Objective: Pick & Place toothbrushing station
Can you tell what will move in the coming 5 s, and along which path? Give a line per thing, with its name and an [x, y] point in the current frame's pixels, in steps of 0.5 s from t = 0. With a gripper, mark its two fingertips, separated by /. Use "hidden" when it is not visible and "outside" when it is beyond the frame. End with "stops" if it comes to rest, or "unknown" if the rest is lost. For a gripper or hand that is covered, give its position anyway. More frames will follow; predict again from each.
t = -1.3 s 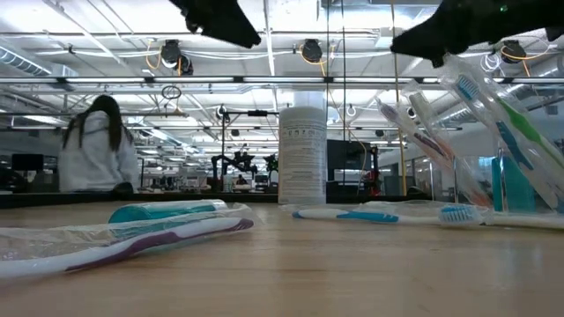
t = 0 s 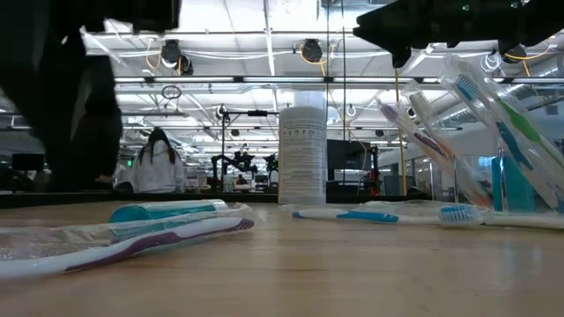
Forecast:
purple and white wrapped toothbrush: [119, 247] [159, 208] [199, 170] [240, 132] [276, 79] [300, 79] [317, 64] [328, 48] [328, 54] stops
robot's left gripper: [71, 141]/[33, 77] [38, 283]/[1, 263] [82, 278]/[62, 276] [171, 109]/[170, 108] [235, 77]/[235, 78] [257, 58]/[257, 58] [271, 39]/[271, 39] [288, 21]/[288, 22] [299, 30]/[299, 30] [312, 20]/[311, 21] [312, 19]/[311, 23]
robot's right gripper: [357, 19]/[354, 28] [357, 18]/[352, 28] outside/[359, 3] outside outside outside/[317, 5] outside/[316, 6] [317, 31]/[317, 47] [320, 22]/[317, 44] [317, 30]/[314, 48] [316, 34]/[316, 35]

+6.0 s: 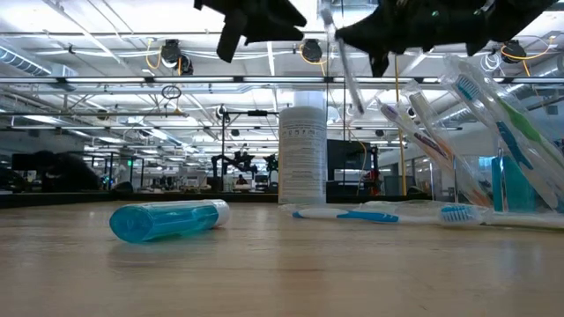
purple and white wrapped toothbrush: [343, 60] [437, 54] [531, 48] [511, 85] [502, 114] [529, 111] [529, 106] stops
green and white wrapped toothbrush: [520, 125] [537, 119] [553, 113] [556, 119] [559, 122] [561, 117] [559, 111] stops
robot's left gripper: [305, 19]/[303, 32] [268, 34]/[269, 36] [268, 47]/[269, 47] [264, 56]/[265, 54] [264, 56]/[265, 54] [264, 56]/[265, 54] [264, 56]/[265, 54] [265, 54]/[266, 51] [272, 39]/[273, 37] [272, 38]/[274, 35] [270, 45]/[271, 42]
robot's right gripper: [335, 33]/[335, 34] outside outside [469, 29]/[468, 30] [474, 79]/[473, 80] [515, 92]/[503, 99] [499, 7]/[480, 24] [449, 39]/[450, 44] outside outside outside

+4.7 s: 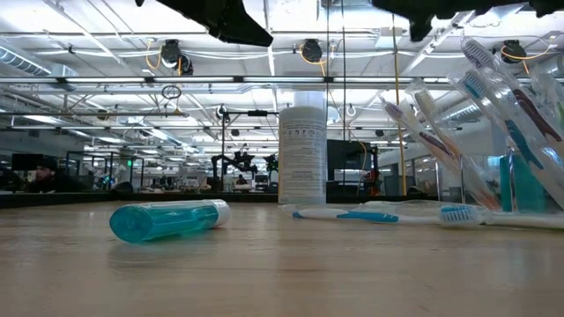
purple and white wrapped toothbrush: [527, 107] [527, 107] [526, 109] [526, 109] [526, 109] [526, 109] [525, 110] [522, 110] [520, 112] [519, 115] [518, 117]
teal mouthwash bottle with white cap: hidden hidden hidden hidden hidden hidden hidden hidden [532, 108] [478, 71] [424, 34]
robot's left gripper: [270, 43]/[272, 40] [270, 45]/[271, 42] [269, 45]/[271, 41] [269, 45]/[271, 41] [270, 44]/[272, 40] [270, 44]/[272, 40] [270, 44]/[272, 40] [270, 44]/[272, 40] [270, 44]/[272, 40] [276, 55]/[279, 52] [285, 66]/[289, 63]
robot's right gripper: outside outside outside outside outside outside outside outside [543, 100]/[521, 95] [436, 28]/[428, 18] [431, 26]/[423, 17]

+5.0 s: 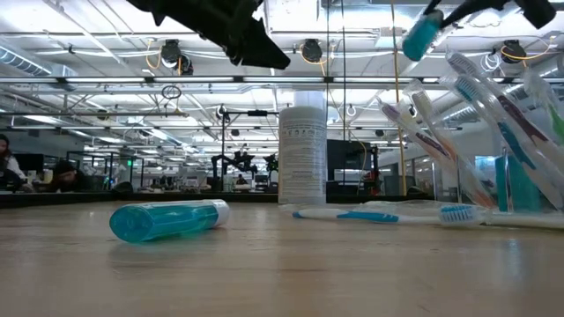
teal mouthwash bottle with white cap: [424, 34] [445, 75] [462, 103] [477, 123] [492, 144] [499, 166] [501, 174] stops
robot's left gripper: [285, 66]/[289, 63] [292, 56]/[292, 49] [292, 55]/[292, 49] [294, 52]/[295, 47] [293, 54]/[294, 49] [293, 54]/[294, 49] [293, 54]/[294, 49] [293, 53]/[294, 47] [285, 62]/[281, 53] [331, 59]/[329, 49] [401, 149]/[401, 147]
robot's right gripper: [431, 26]/[423, 17] [435, 53]/[426, 48] [480, 104]/[468, 102] [485, 102]/[472, 99] [488, 115]/[474, 112] [481, 122]/[462, 115] [473, 117]/[453, 105] [458, 64]/[445, 55] outside outside/[371, 5] outside/[372, 5]

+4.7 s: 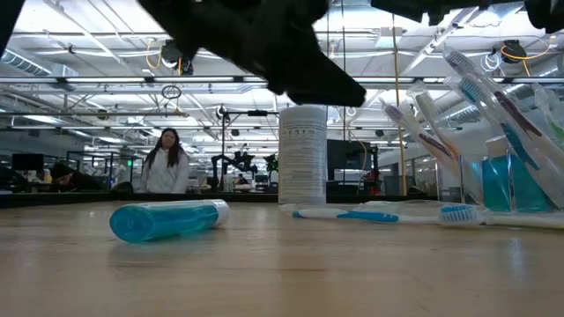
blue and white wrapped toothbrush: [386, 216] [387, 215] [389, 215] [357, 159] [302, 66] [273, 10] [280, 8] [280, 7] [281, 10] [292, 24] [310, 34]
robot's left gripper: [360, 97]/[360, 91] [407, 167]/[408, 167] [394, 219]/[394, 227] [375, 208]/[375, 209] [324, 60]/[324, 60] outside outside outside outside outside [297, 7]/[300, 2]
robot's right gripper: outside/[373, 2] [364, 1]/[371, 9] [365, 9]/[370, 18] [366, 6]/[371, 15] outside outside outside outside outside outside outside

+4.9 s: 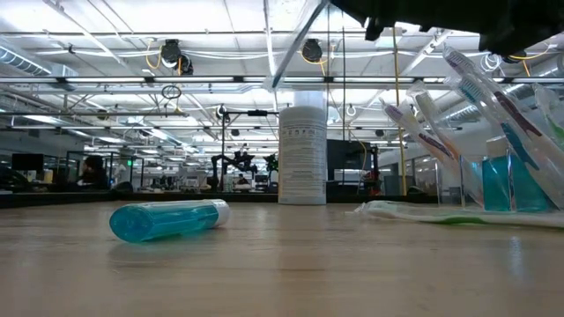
blue and white wrapped toothbrush: [300, 35] [348, 29] [395, 22] [420, 95] [427, 92] [441, 109] [454, 125] [459, 134] [459, 137] stops
green and white wrapped toothbrush: [559, 128] [559, 128] [559, 128] [559, 128] [559, 128] [560, 120] [562, 113] stops
robot's left gripper: outside [240, 14]/[241, 10] [238, 29]/[240, 26] [238, 29]/[241, 27] [238, 29]/[241, 27] [238, 29]/[241, 27] [238, 29]/[241, 27] [238, 29]/[241, 27] [237, 30]/[240, 28] [212, 75]/[214, 68] [191, 96]/[188, 80]
robot's right gripper: outside outside outside [398, 66]/[399, 67] [407, 64]/[407, 64] [421, 109]/[421, 110] [436, 131]/[436, 132] [432, 86]/[433, 92] outside outside outside

